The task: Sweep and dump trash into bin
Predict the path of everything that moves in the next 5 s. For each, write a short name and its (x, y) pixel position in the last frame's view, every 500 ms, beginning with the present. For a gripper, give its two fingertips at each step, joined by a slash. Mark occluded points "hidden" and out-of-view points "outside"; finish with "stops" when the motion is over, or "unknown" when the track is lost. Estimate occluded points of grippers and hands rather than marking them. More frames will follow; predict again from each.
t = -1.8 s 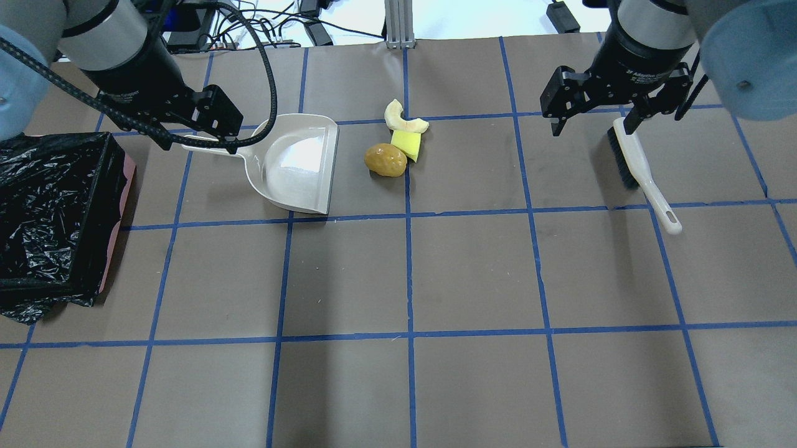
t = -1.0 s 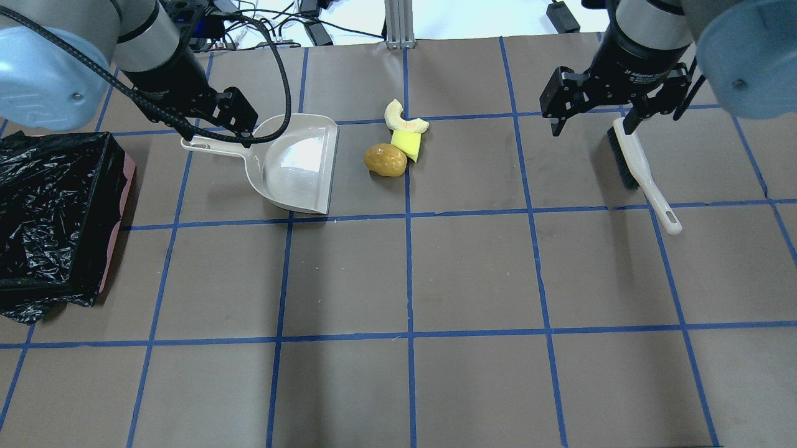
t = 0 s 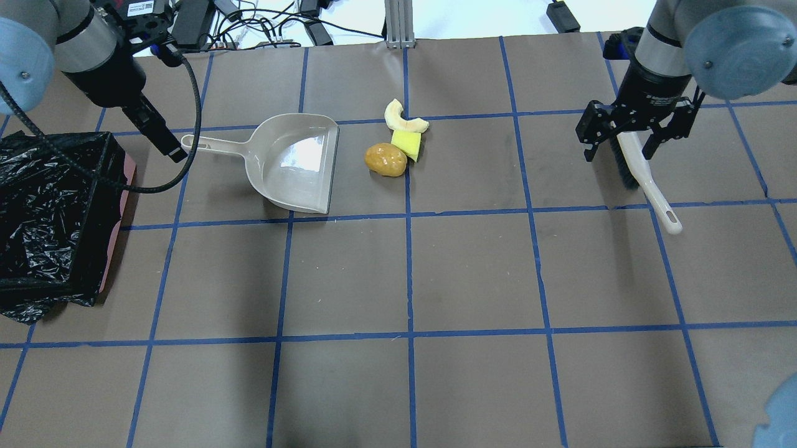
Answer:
white hand brush with black bristles: (640, 168) (640, 168) (640, 168) (640, 168) (639, 169) (641, 163) (622, 148) (586, 131) (551, 117) (521, 105) (493, 104)
robot's left gripper: (158, 128)/(183, 159) (182, 105)/(180, 146) (208, 98)/(201, 137) (221, 107)/(214, 144) (227, 119)/(223, 154) (231, 128)/(229, 162) (236, 137)/(234, 170) (242, 141)/(240, 172) (245, 148)/(244, 172) (248, 162)/(248, 167) (250, 163)/(250, 166)
robot's right gripper: (590, 160)/(644, 158) (634, 180)/(682, 177) (637, 209)/(684, 204) (640, 218)/(682, 212) (654, 223)/(673, 220) (659, 219)/(673, 217) (643, 202)/(657, 200) (596, 183)/(611, 180) (570, 162)/(584, 157) (543, 151)/(556, 146) (511, 149)/(524, 143)

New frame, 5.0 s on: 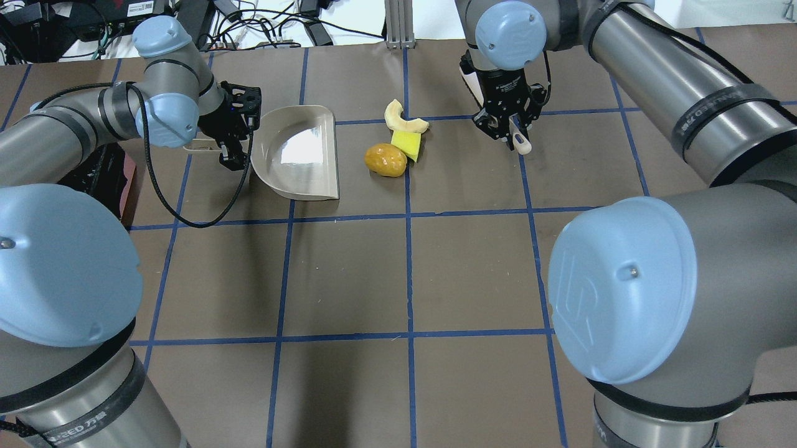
white hand brush with black bristles: (493, 103) (475, 114) (456, 125) (442, 134) (429, 143) (415, 152) (402, 160) (396, 163) (387, 168) (376, 174) (366, 178)
orange-brown potato: (385, 159) (385, 159) (385, 159) (385, 159) (384, 160) (380, 163) (376, 166) (370, 171) (362, 177) (352, 181) (342, 182)
robot's right gripper: (512, 148)/(524, 143) (489, 158)/(500, 151) (474, 171)/(485, 165) (460, 181)/(473, 176) (444, 189)/(457, 185) (424, 200)/(437, 197) (411, 207)/(424, 205) (403, 210)/(416, 208) (391, 217)/(404, 215) (376, 222)/(389, 221) (362, 226)/(375, 226)

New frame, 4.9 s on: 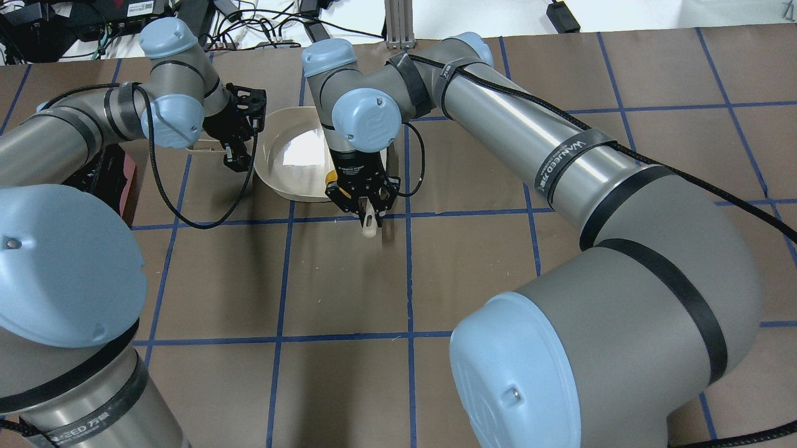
white hand brush with black bristles: (369, 177) (358, 180) (348, 183) (337, 187) (324, 193) (309, 199) (298, 198) (300, 185) (334, 163) (371, 144) (372, 152)
orange-brown potato: (345, 182) (334, 181) (324, 181) hidden hidden hidden hidden hidden hidden (288, 178) (290, 177)
robot's right gripper: (366, 226)/(379, 225) (353, 227)/(366, 228) (342, 229)/(355, 230) (330, 233)/(343, 234) (315, 239)/(328, 241) (296, 246)/(309, 248) (282, 243)/(296, 245) (288, 231)/(302, 232) (324, 212)/(338, 212) (368, 192)/(382, 193) (370, 200)/(382, 200)

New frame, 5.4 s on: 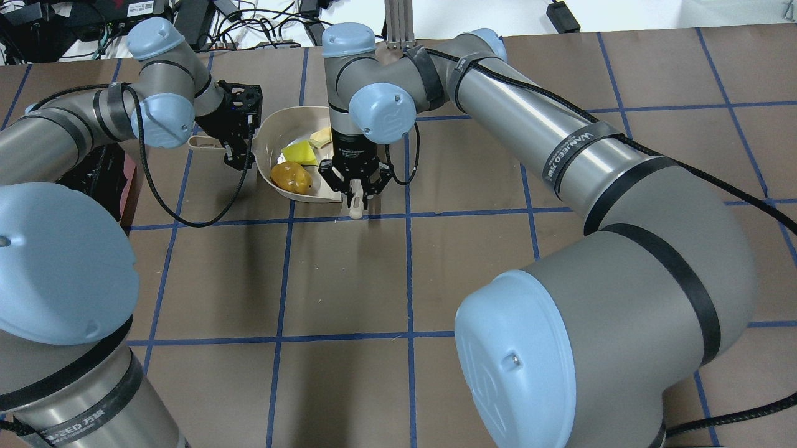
beige dustpan: (290, 153) (290, 153) (290, 153) (290, 153) (290, 153) (286, 151) (269, 142) (235, 128) (142, 122) (58, 156) (2, 201)
white hand brush with black bristles: (357, 159) (330, 173) (312, 185) (310, 181) (354, 163) (441, 145) (536, 139) (618, 151) (638, 154) (641, 159) (639, 163)
orange-brown potato: (290, 177) (290, 177) (289, 177) hidden (285, 175) (282, 174) (266, 167) (234, 154) (139, 151) (55, 190) (0, 230)
yellow sponge piece: (299, 153) (288, 154) (281, 152) hidden (281, 147) (276, 146) (259, 139) (225, 127) (131, 122) hidden hidden
pale curved peel piece: (330, 138) hidden hidden hidden (304, 144) (300, 141) (284, 133) (252, 120) (160, 115) (71, 147) (9, 182)
robot's left gripper: (258, 163)/(258, 166) (258, 163)/(258, 166) (258, 163)/(258, 166) (258, 163)/(258, 166) (258, 163)/(258, 166) (254, 161)/(254, 164) (239, 158)/(239, 161) (202, 147)/(202, 150) (110, 142)/(110, 145) outside outside
robot's right gripper: (351, 206)/(364, 207) (322, 221)/(335, 223) (299, 233)/(311, 235) (292, 230)/(306, 232) (347, 210)/(360, 211) (430, 191)/(444, 194) (527, 191)/(542, 194) (630, 206)/(644, 206) (658, 208)/(673, 207) (654, 214)/(669, 213) (655, 216)/(669, 215)

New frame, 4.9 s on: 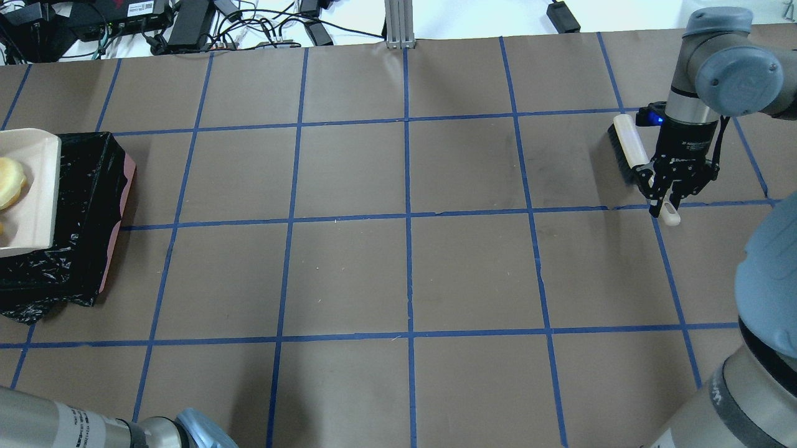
beige dustpan: (2, 193) (1, 221) (0, 237) (0, 243) (0, 235) (0, 224) (0, 227) (0, 219) hidden hidden (0, 189)
orange-brown potato: (0, 230) hidden hidden hidden hidden (14, 255) (52, 268) stops
yellow sponge piece: hidden hidden hidden hidden hidden hidden hidden hidden (7, 229) (12, 254) (12, 254)
pale curved peel piece: (9, 182) hidden hidden hidden (2, 221) (5, 221) hidden hidden (35, 227) (47, 230) (47, 230)
robot's right gripper: (654, 216)/(668, 215) (656, 215)/(670, 214) (656, 216)/(670, 215) (655, 215)/(669, 214) (653, 215)/(668, 214) (647, 215)/(673, 214) (644, 201)/(683, 199) (642, 163)/(695, 162) (615, 140)/(674, 139) (561, 99)/(625, 101) (566, 82)/(634, 85)

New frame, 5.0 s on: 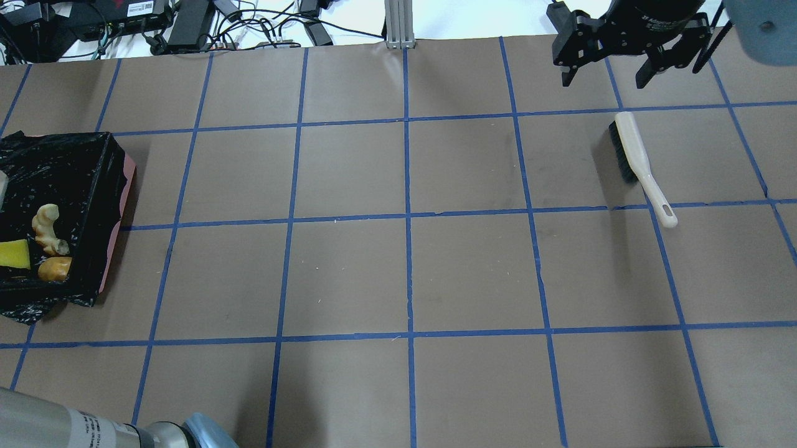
beige dustpan: (0, 189) (9, 158) (126, 126) (223, 125) (247, 132) (267, 140) (279, 146) (281, 150) stops
robot's left gripper: outside outside (78, 125)/(77, 129) (186, 127)/(185, 131) (229, 144)/(228, 147) (240, 147)/(239, 150) (244, 151)/(243, 154) (247, 154)/(246, 158) (245, 139)/(239, 166) (235, 113)/(233, 147) (212, 103)/(236, 127)

